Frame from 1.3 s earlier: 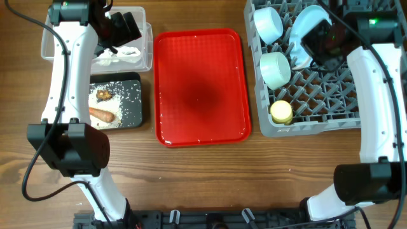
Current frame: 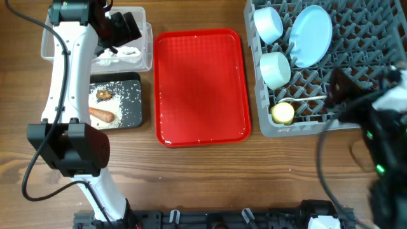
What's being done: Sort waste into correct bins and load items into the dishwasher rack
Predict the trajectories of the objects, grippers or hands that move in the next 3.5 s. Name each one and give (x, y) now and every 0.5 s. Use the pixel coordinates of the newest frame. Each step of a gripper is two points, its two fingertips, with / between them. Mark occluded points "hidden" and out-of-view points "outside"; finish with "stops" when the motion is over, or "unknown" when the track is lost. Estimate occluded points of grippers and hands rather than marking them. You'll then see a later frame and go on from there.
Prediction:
robot's left gripper: (105, 49)/(136, 35) (105, 49)/(136, 35) (105, 49)/(136, 35) (92, 7)/outside (91, 109)/(123, 102) (98, 124)/(129, 119) stops
robot's right gripper: (334, 67)/(380, 72) (292, 116)/(325, 115) stops

